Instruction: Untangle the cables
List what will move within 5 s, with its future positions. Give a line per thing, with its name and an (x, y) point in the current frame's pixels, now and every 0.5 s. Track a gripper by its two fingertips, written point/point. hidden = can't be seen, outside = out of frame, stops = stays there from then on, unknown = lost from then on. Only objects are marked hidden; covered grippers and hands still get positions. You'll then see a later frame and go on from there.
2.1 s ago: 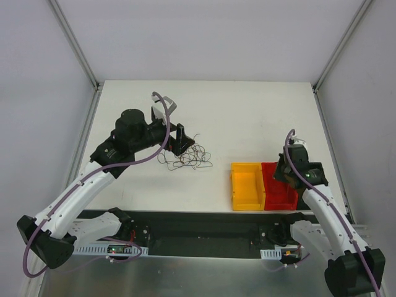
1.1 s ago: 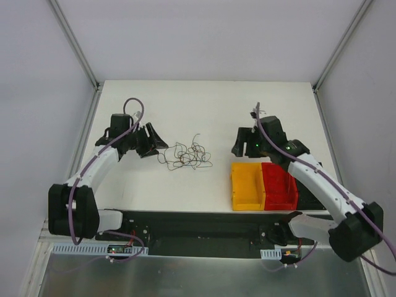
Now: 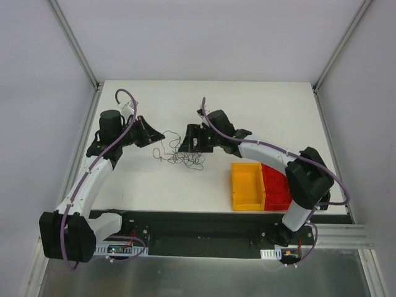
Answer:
thin brown cable: (176, 150) (172, 144) (165, 100) (158, 82) (172, 90) (175, 103) (177, 117) (193, 115) (203, 107) (202, 93) (201, 82)
thin brown cable: (185, 157) (182, 155) (177, 149) (180, 156) (184, 162) (185, 162) (187, 162) (202, 155) (206, 144) (201, 151) (198, 148)
thin black cable: (187, 158) (184, 157) (179, 149) (180, 154) (182, 160) (184, 161) (185, 161) (202, 154) (206, 143) (201, 153) (196, 152)
robot's left gripper: (164, 135)/(164, 135) (163, 118)/(163, 118) (149, 62)/(150, 62) (141, 35)/(142, 35) (158, 52)/(158, 52) (154, 58)/(154, 58) (159, 87)/(163, 85) (158, 132)/(168, 124) (187, 148)/(200, 145) (188, 135)/(189, 135) (182, 137)/(184, 130)
robot's right gripper: (179, 150)/(192, 150) (167, 145)/(179, 146) (173, 146)/(186, 149) (189, 143)/(203, 146) (184, 150)/(196, 145) (173, 129)/(183, 124) (183, 125)/(183, 125) (202, 112)/(202, 112) (199, 94)/(199, 94) (203, 67)/(203, 67) (199, 68)/(199, 68)

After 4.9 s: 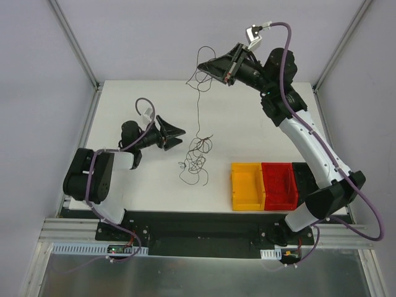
thin brown cable: (201, 81) (203, 85) (203, 82) (221, 62) (253, 57) (243, 129) (249, 163) (248, 162) (248, 170) (244, 180) (244, 184)
thin brown cable: (197, 157) (200, 137) (201, 144) (186, 134) (164, 141) (169, 135) (177, 137) stops
thin black cable: (196, 161) (199, 139) (200, 147) (184, 138) (160, 147) (163, 141) (170, 142) stops
robot's left gripper: (182, 139)/(184, 131) (190, 136)/(201, 140) (204, 134)/(207, 135) (175, 138)/(175, 138) (155, 134)/(156, 134) (168, 132)/(168, 132) (178, 137)/(178, 137) (177, 135)/(177, 134) stops
robot's right gripper: (200, 65)/(200, 65) (199, 71)/(199, 71) (197, 67)/(197, 67) (225, 32)/(225, 32) (238, 42)/(238, 42) (246, 130)/(246, 130) (252, 153)/(252, 153) (251, 156)/(251, 156) (250, 161)/(250, 161) (245, 173)/(245, 173) (242, 187)/(242, 187)

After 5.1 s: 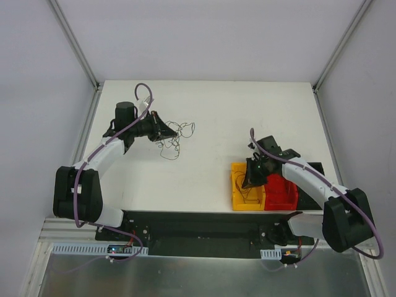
thin brown cable: (175, 135) (176, 128) (183, 135) (186, 135) (189, 136) (192, 142) (194, 148) (195, 153) (183, 159) stops
thin black cable: (170, 140) (170, 133) (176, 143) (176, 145) (177, 147) (184, 155) (190, 164) (194, 157) (178, 157) stops
robot's left gripper: (177, 133)/(177, 132) (177, 125)/(178, 125) (183, 132)/(183, 132) (186, 135)/(186, 135) (186, 136)/(186, 137) (175, 134)/(182, 135) (189, 130)/(198, 132) (194, 130)/(195, 130) (180, 120)/(181, 121) (179, 120)/(180, 120) (179, 117)/(180, 117)
robot's right gripper: (243, 187)/(243, 187) (243, 169)/(257, 169) (208, 137)/(218, 139) (200, 131)/(207, 133) (211, 126)/(211, 126) (213, 122)/(213, 122) (201, 125)/(201, 125) (200, 130)/(202, 130) (190, 147)/(202, 139) (179, 139)/(194, 130) (166, 148)/(175, 137)

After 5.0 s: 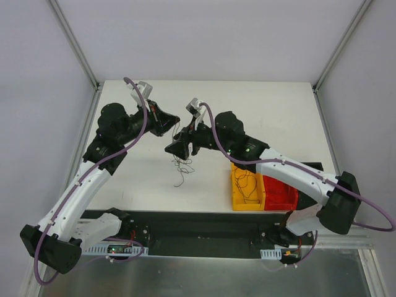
thin brown cable: (181, 158) (177, 160) (179, 153) (193, 151) (211, 155) (214, 155) (217, 155) (218, 156) (226, 139) (255, 130) (246, 129)
thin black cable: (180, 155) (174, 137) (162, 136) (177, 157) (200, 167) (206, 172) (209, 172) (212, 173) (205, 170) (192, 167) (185, 166)
robot's left gripper: (179, 117)/(180, 117) (171, 96)/(172, 97) (159, 92)/(160, 92) (162, 123)/(177, 126) (173, 145)/(189, 144) (195, 168)/(203, 169) (207, 173)/(211, 173) (216, 178)/(218, 177) (210, 183)/(213, 182) (191, 175)/(195, 172) (181, 154)/(191, 153)
robot's right gripper: (165, 149)/(173, 138) (170, 170)/(170, 170) (181, 173)/(181, 173) (190, 139)/(190, 139) (203, 136)/(203, 136) (208, 135)/(208, 135) (209, 134)/(209, 134) (209, 134)/(209, 134) (219, 116)/(219, 116) (252, 68)/(252, 68) (250, 96)/(250, 96)

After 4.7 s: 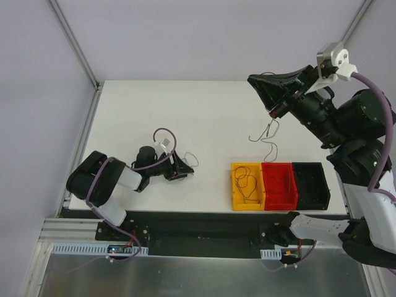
thin brown cable: (267, 128) (246, 135) (238, 150) (230, 156) (237, 158) (249, 169) (248, 175) (247, 181) stops
robot's left gripper: (187, 173)/(193, 170) (179, 147)/(190, 148) (184, 130)/(193, 138) (186, 126)/(195, 135) (185, 129)/(195, 138) (181, 130)/(192, 140) (180, 130)/(191, 140) (179, 129)/(191, 140) (175, 129)/(188, 138) (162, 125)/(179, 131) (131, 124)/(154, 124)
robot's right gripper: (251, 76)/(251, 76) (248, 100)/(248, 100) (222, 127)/(222, 127) (221, 128)/(221, 128) (228, 133)/(228, 133) (246, 146)/(246, 146) (241, 168)/(241, 168) (238, 181)/(238, 181) (238, 185)/(249, 183) (234, 178)/(251, 174) (184, 159)/(200, 153)

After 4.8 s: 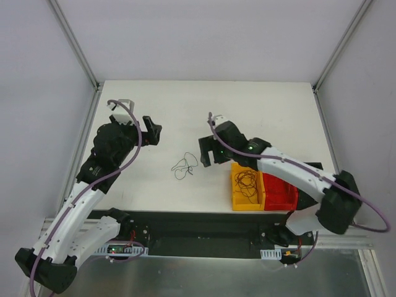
thin black cable: (185, 166) (185, 166) (184, 167) (188, 162) (191, 163) (190, 165) (191, 165) (192, 158) (192, 154) (191, 151) (191, 150)
robot's left gripper: (139, 123)/(161, 125) (134, 124)/(156, 124) (135, 124)/(157, 124) (160, 149)/(176, 152) (177, 163)/(186, 165) (187, 161)/(187, 161) (190, 154)/(190, 154) (191, 147)/(191, 147) (191, 142)/(191, 142) (191, 140)/(191, 140) (191, 138)/(192, 138)
robot's right gripper: (202, 160)/(221, 154) (184, 165)/(192, 161) (182, 161)/(185, 160) (189, 157)/(189, 157) (190, 157)/(190, 157) (191, 158)/(191, 158) (201, 157)/(210, 156) (208, 166)/(218, 164) (198, 158)/(207, 158) (193, 152)/(202, 152) (195, 152)/(204, 150)

